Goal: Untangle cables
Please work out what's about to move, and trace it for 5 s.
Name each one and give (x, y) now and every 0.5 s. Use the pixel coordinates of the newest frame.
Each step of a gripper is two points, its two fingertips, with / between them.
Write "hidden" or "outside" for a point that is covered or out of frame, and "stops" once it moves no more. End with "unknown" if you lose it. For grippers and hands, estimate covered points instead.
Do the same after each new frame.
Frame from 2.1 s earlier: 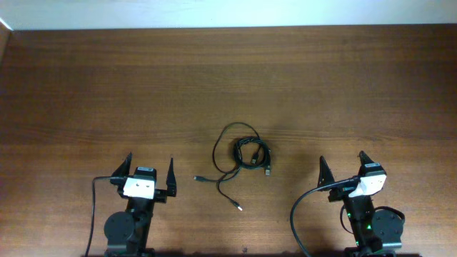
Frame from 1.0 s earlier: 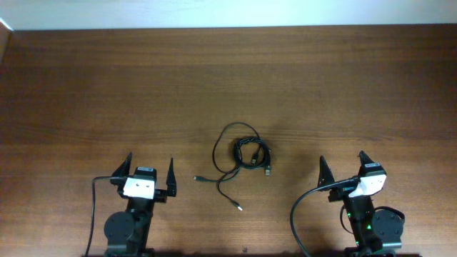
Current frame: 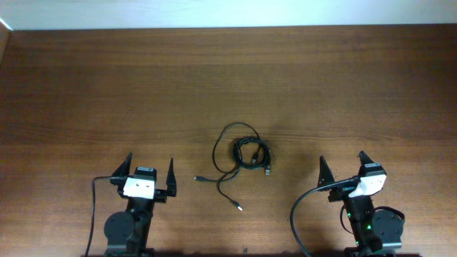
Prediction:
tangled black cables: (241, 157) (241, 157) (241, 157) (241, 157) (241, 157) (241, 157) (241, 157) (245, 158) (246, 152) (244, 145) (243, 137)
robot's left gripper: (133, 153)/(171, 159) (132, 152)/(171, 158) (127, 150)/(168, 157) (165, 132)/(197, 141) (158, 154)/(192, 144) (165, 154)/(197, 141) (187, 163)/(214, 147) (239, 161)/(254, 157) (244, 157)/(244, 156) (238, 137)/(238, 137) (233, 129)/(233, 129)

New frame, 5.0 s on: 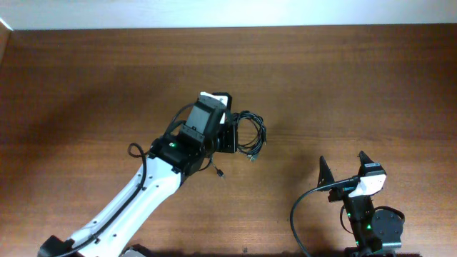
tangled black cables: (243, 137) (243, 140) (243, 144) (254, 152) (251, 140) (237, 121) (246, 130) (260, 148) (271, 158) (281, 167) (265, 165)
robot's left gripper: (233, 129)/(233, 129) (235, 133)/(235, 133) (233, 139)/(233, 139) (253, 151)/(253, 151) (282, 151)/(282, 151) (224, 113)/(224, 113) (246, 129)/(246, 129) (262, 164)/(262, 164) (225, 117)/(244, 141) (245, 148)/(266, 158) (280, 170)/(281, 171)
robot's right gripper: (323, 157)/(359, 152) (323, 157)/(359, 152) (302, 171)/(316, 163) (296, 162)/(300, 160) (284, 160)/(285, 162) (287, 150)/(291, 153) (282, 128)/(269, 147) (285, 126)/(279, 133) (280, 153)/(280, 154) (295, 141)/(295, 141) (288, 149)/(288, 149)

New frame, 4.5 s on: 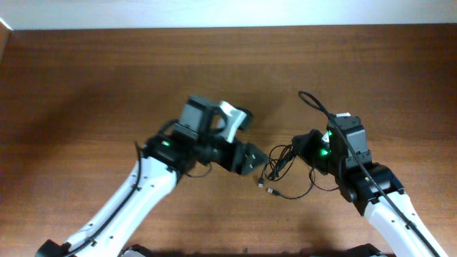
tangled black cables: (281, 167) (265, 165) (249, 162) (246, 162) (252, 163) (254, 163) (255, 164) (258, 164) (258, 158) (243, 138) (243, 133)
robot's left gripper: (245, 148)/(266, 158) (280, 170)/(281, 171) (248, 152)/(249, 153) (222, 146)/(233, 158) (241, 159)/(250, 170) (247, 165)/(257, 177) (249, 162)/(258, 170) (257, 171)/(258, 172) (256, 168)/(256, 169) (237, 145)/(238, 145) (218, 132)/(218, 132)
robot's right gripper: (295, 141)/(295, 141) (288, 149)/(288, 149) (281, 154)/(291, 163) (276, 157)/(293, 170) (296, 172)/(313, 186) (315, 169)/(333, 185) (315, 169)/(333, 185) (313, 169)/(330, 186) (308, 170)/(327, 189) (287, 147)/(297, 160) (260, 143)/(263, 147)

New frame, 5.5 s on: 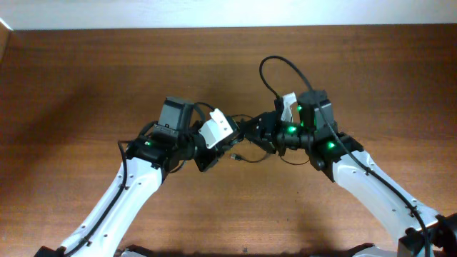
tangled black cables: (243, 137) (244, 141) (247, 151) (263, 163) (262, 163) (261, 163) (261, 163) (258, 161) (247, 154) (233, 149) (230, 146)
robot's left gripper: (230, 146)/(230, 146) (233, 141)/(234, 143) (216, 142)/(226, 155) (225, 153)/(231, 161) (244, 157)/(248, 164) (250, 164)/(252, 168) (248, 168)/(251, 171) (251, 164)/(251, 164) (214, 136)/(214, 136) (148, 121)/(148, 121) (205, 124)/(221, 155)
robot's right gripper: (241, 129)/(246, 136) (245, 134)/(245, 135) (250, 143)/(250, 144) (268, 157)/(269, 157) (263, 155)/(264, 156) (264, 156)/(264, 157) (265, 158)/(265, 159) (268, 159)/(268, 159) (263, 160)/(263, 160) (259, 149)/(259, 149) (246, 140)/(246, 140)

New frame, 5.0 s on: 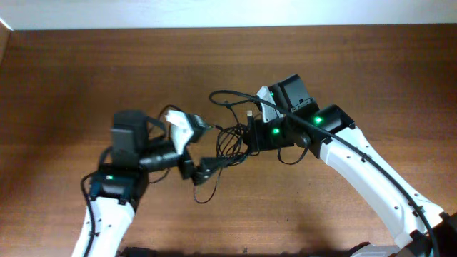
tangled black cables: (230, 146) (231, 148) (215, 136) (220, 127) (205, 123) (184, 135) (178, 144) (180, 144) (182, 143) (199, 126) (199, 128)
robot's left gripper: (211, 127)/(227, 158) (226, 141)/(227, 141) (200, 126)/(200, 126) (207, 118)/(207, 118) (221, 110)/(221, 110) (180, 108)/(181, 108) (194, 158)/(201, 144) (180, 166)/(183, 157) (180, 159)/(180, 159) (191, 139)/(191, 139) (196, 142)/(196, 142)
robot's right gripper: (246, 140)/(247, 140) (246, 144)/(246, 144) (235, 146)/(250, 145) (246, 137)/(257, 141) (257, 141)/(257, 141) (259, 129)/(270, 137) (260, 131)/(275, 141) (261, 132)/(278, 142) (260, 133)/(281, 145) (233, 157)/(250, 164) (212, 136)/(224, 143)

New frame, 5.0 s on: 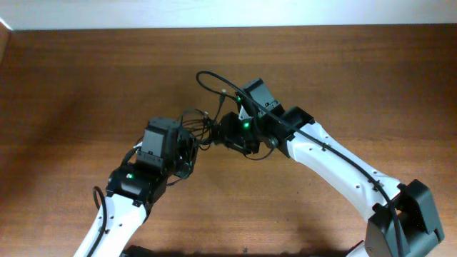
tangled black cables: (199, 128) (216, 148) (210, 139) (203, 130) (202, 122) (221, 115) (192, 115) (209, 126) (213, 126) (212, 125) (205, 127)
robot's left gripper: (196, 142)/(196, 142) (209, 137)/(209, 137) (170, 117)/(170, 116) (192, 134)/(192, 134) (211, 142)/(211, 141) (212, 106)/(212, 106) (185, 115)/(185, 115) (195, 122)/(195, 122) (202, 120)/(202, 120) (204, 123)/(205, 122) (207, 106)/(207, 106)
robot's right gripper: (212, 136)/(224, 143) (232, 146)/(241, 150) (231, 155)/(241, 159) (196, 143)/(208, 152) (226, 118)/(239, 131) (269, 130)/(283, 139) (275, 131)/(288, 139) (228, 135)/(240, 146) (227, 127)/(239, 141) (222, 121)/(232, 136) (219, 123)/(231, 139)

